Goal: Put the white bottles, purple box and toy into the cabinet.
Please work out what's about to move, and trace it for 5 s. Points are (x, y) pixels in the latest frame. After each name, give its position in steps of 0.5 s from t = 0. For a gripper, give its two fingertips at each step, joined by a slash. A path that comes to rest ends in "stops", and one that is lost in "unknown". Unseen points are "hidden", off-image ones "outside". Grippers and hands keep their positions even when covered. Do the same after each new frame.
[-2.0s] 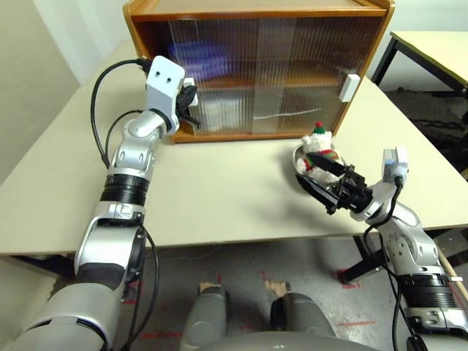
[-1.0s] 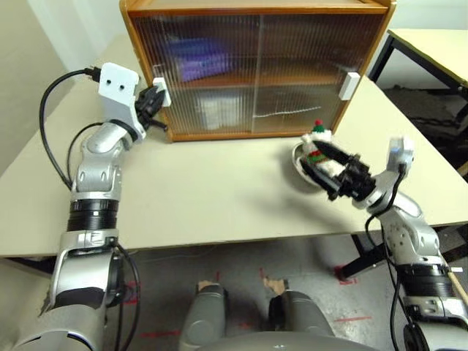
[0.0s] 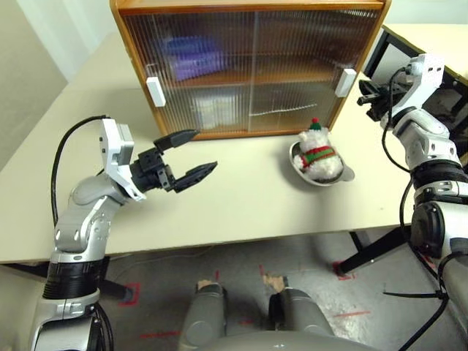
ribbed glass sliding door with white streak: (303, 71) (304, 71) (271, 71) (229, 72) (210, 72) (224, 72) (221, 72) (219, 72) stops
white snowman plush toy: (317, 152) (319, 153) (317, 152) (317, 152) (314, 151) (325, 154) (321, 153) (320, 153) (320, 124) (320, 64) (331, 40)
left gripper: (200, 131)/(218, 162) (198, 131)/(217, 163) (197, 132)/(216, 164) (200, 139)/(218, 171) (208, 148)/(222, 183) (209, 146)/(223, 182) (205, 136)/(220, 169) (201, 131)/(218, 163) (199, 130)/(217, 161) (198, 129)/(216, 159) (193, 129)/(212, 157)
right gripper: (359, 81)/(363, 80) (355, 80)/(358, 79) (319, 85)/(322, 83) (279, 81)/(282, 79) (269, 82)/(272, 79) (311, 104)/(319, 96) (316, 143)/(330, 136) (320, 153)/(327, 148) (323, 121)/(328, 117) (326, 64)/(331, 60) (337, 40)/(342, 36)

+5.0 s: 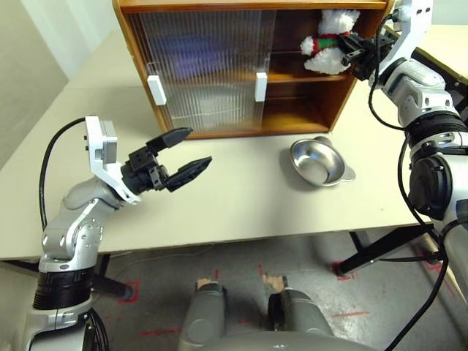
ribbed glass sliding door: (200, 72) (202, 72) (207, 67) (195, 61) (196, 59) (198, 59) (193, 61) (194, 62) (204, 64) stops
ribbed glass sliding door with white streak: (216, 72) (218, 71) (224, 66) (216, 60) (217, 59) (219, 59) (214, 60) (216, 61) (224, 63) stops
white snowman plush toy: (331, 40) (322, 48) (331, 38) (335, 33) (329, 33) (331, 34) (322, 37) (322, 38) (329, 42) stops
steel bowl with tab handles: (318, 162) (320, 162) (326, 162) (323, 157) (324, 156) (326, 157) (319, 155) (320, 155) (317, 156) (301, 112) (304, 103)
left gripper: (193, 129)/(212, 157) (188, 129)/(208, 155) (175, 117)/(201, 139) (183, 115)/(208, 140) (189, 116)/(214, 142) (194, 116)/(216, 143) (198, 117)/(218, 146) (199, 118)/(219, 147) (197, 117)/(216, 146) (197, 116)/(216, 145) (186, 113)/(210, 143)
right gripper: (337, 40)/(342, 36) (326, 48)/(331, 44) (336, 38)/(341, 34) (339, 35)/(344, 31) (322, 29)/(350, 18) (361, 74)/(376, 65) (365, 146)/(363, 138) (355, 166)/(350, 158) (350, 162)/(346, 156) (333, 121)/(331, 116) (325, 110)/(324, 105)

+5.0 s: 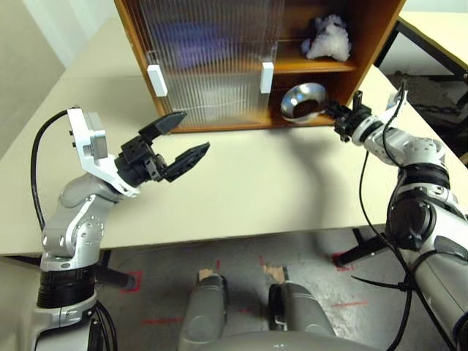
ribbed glass sliding door with white streak: (222, 61) (224, 59) (226, 56) (230, 56) (216, 57) (215, 59) (217, 60) (232, 59) (269, 59) (298, 59) (305, 60)
white snowman plush toy: (327, 39) (331, 37) (336, 34) (341, 34) (324, 33) (322, 36) (322, 38) (322, 39) (317, 40) stops
steel bowl with tab handles: (304, 103) (304, 97) (305, 94) (309, 95) (298, 94) hidden hidden hidden (290, 97) stops
left gripper: (186, 113)/(210, 143) (187, 119)/(211, 148) (184, 121)/(209, 149) (186, 112)/(209, 143) (186, 108)/(209, 138) (182, 114)/(204, 144) (177, 120)/(199, 148) (176, 119)/(199, 147) (178, 117)/(200, 146) (180, 116)/(202, 146) (177, 119)/(198, 147)
right gripper: (325, 110)/(324, 105) (320, 102)/(320, 96) (316, 95)/(317, 85) (327, 106)/(325, 86) (320, 112)/(324, 110) (282, 95)/(285, 93) (251, 81)/(255, 79) (263, 78)/(267, 75) (298, 72)/(302, 70) (327, 70)/(332, 68) (328, 70)/(334, 67)

